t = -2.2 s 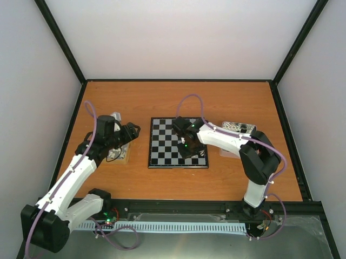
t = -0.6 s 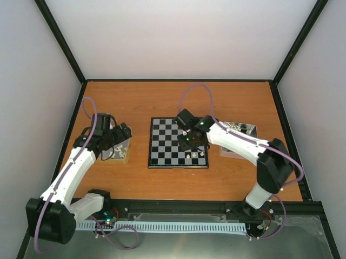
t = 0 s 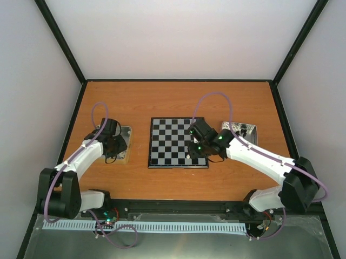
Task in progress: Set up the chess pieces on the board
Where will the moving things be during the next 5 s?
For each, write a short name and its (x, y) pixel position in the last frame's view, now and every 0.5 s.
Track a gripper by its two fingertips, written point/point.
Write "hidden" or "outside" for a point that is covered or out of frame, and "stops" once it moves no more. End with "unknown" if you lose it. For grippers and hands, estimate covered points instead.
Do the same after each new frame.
left gripper: (124, 144)/(126, 148) (133, 142)/(134, 146) (128, 143)/(129, 147) (124, 144)/(125, 147) (125, 142)/(126, 144) (126, 142)/(127, 144) (129, 137)/(129, 139) (143, 137)/(143, 140) (147, 134)/(146, 138) (147, 132)/(146, 136) (145, 130)/(143, 135)
right gripper: (190, 154)/(194, 154) (192, 153)/(195, 154) (191, 151)/(194, 153) (190, 149)/(194, 151) (188, 149)/(192, 150) (187, 148)/(192, 149) (178, 141)/(181, 145) (144, 137)/(146, 141) (144, 135)/(146, 139) (144, 134)/(146, 137) (148, 136)/(150, 138)

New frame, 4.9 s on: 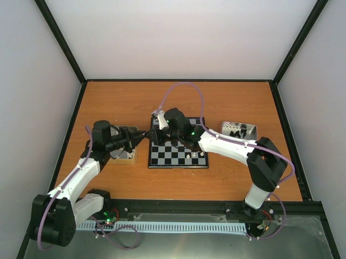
left gripper: (146, 131)/(145, 136) (138, 125)/(135, 130) (131, 121)/(128, 127) (131, 126)/(127, 132) (129, 127)/(125, 133) (125, 131)/(122, 137) (129, 132)/(125, 138) (133, 128)/(129, 134) (133, 131)/(130, 135) stops
right gripper: (145, 134)/(146, 137) (165, 144)/(167, 144) (181, 151)/(184, 151) (179, 152)/(182, 151) (179, 152)/(183, 152) (177, 145)/(182, 144) (177, 149)/(183, 148) stops

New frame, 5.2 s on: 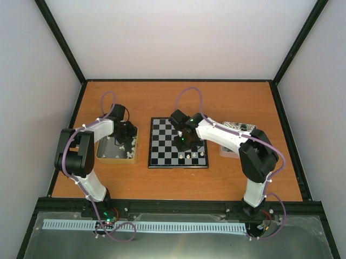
white rook: hidden (130, 135) (137, 135) (149, 134) (153, 134) (153, 134) hidden hidden hidden hidden hidden
left gripper: (134, 133)/(131, 137) (132, 133)/(130, 136) (136, 133)/(135, 136) (149, 132)/(147, 136) (152, 132)/(151, 135) (152, 132)/(151, 135) (150, 128)/(147, 135) (148, 124)/(142, 134) (146, 125)/(137, 135) stops
right gripper: (179, 151)/(184, 149) (178, 149)/(184, 148) (164, 139)/(168, 145) (150, 135)/(154, 141) (149, 133)/(152, 138) (151, 133)/(152, 137) (166, 142)/(167, 144) (183, 152)/(186, 153) (200, 165)/(203, 164) stops

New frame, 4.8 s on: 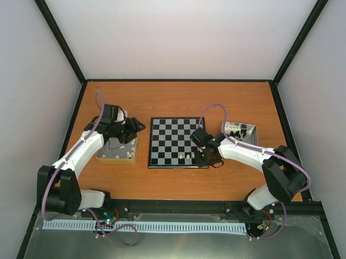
left gripper: (145, 127)/(137, 135) (144, 127)/(136, 135) (144, 127)/(136, 135) (128, 128)/(119, 136) (116, 134)/(108, 140) (113, 136)/(107, 140) (117, 136)/(114, 139) (132, 136)/(130, 138) (147, 135)/(145, 138) (155, 147)/(153, 149) (157, 154)/(153, 156)
right gripper: (200, 163)/(203, 162) (199, 162)/(204, 162) (198, 162)/(204, 162) (197, 157)/(203, 157) (196, 154)/(202, 153) (195, 153)/(202, 152) (196, 152)/(202, 152) (198, 152)/(203, 152) (199, 151)/(205, 152) (202, 153)/(207, 154) (202, 154)/(207, 154)

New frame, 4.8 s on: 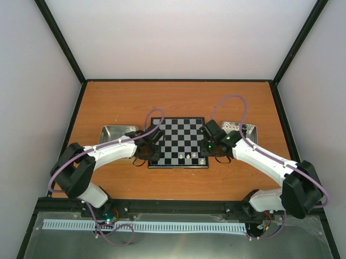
left gripper: (156, 154)/(153, 156) (157, 153)/(153, 156) (161, 150)/(154, 153) (145, 143)/(139, 147) (129, 141)/(123, 144) (128, 143)/(123, 146) (128, 143)/(124, 147) (129, 141)/(125, 144) (130, 138)/(126, 141) (131, 141)/(127, 144) (130, 142)/(128, 145)
right gripper: (202, 154)/(208, 154) (202, 154)/(207, 154) (201, 154)/(206, 154) (199, 154)/(205, 154) (198, 152)/(203, 153) (196, 149)/(201, 150) (196, 148)/(201, 149) (195, 147)/(199, 149) (193, 145)/(197, 147) stops

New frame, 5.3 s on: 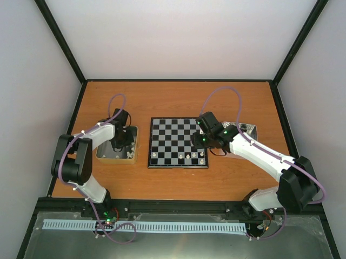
white pawn: hidden hidden (163, 128) (163, 129) (163, 130) (163, 130) (164, 131) (170, 133) hidden hidden hidden
left gripper: (130, 143)/(128, 145) (139, 133)/(139, 136) (162, 127)/(162, 130) (163, 129)/(162, 132) (162, 130)/(162, 133) (164, 130)/(163, 134) (163, 130)/(163, 134) (153, 126)/(152, 132) (131, 123)/(129, 138) (130, 125)/(128, 141) (129, 128)/(127, 143)
right gripper: (193, 144)/(197, 147) (183, 137)/(186, 142) (163, 125)/(164, 128) (162, 124)/(164, 128) (162, 126)/(163, 129) (163, 128)/(164, 130) (164, 128)/(165, 131) (170, 139)/(172, 141) (167, 160)/(170, 162) (162, 160)/(166, 162) (158, 160)/(161, 161)

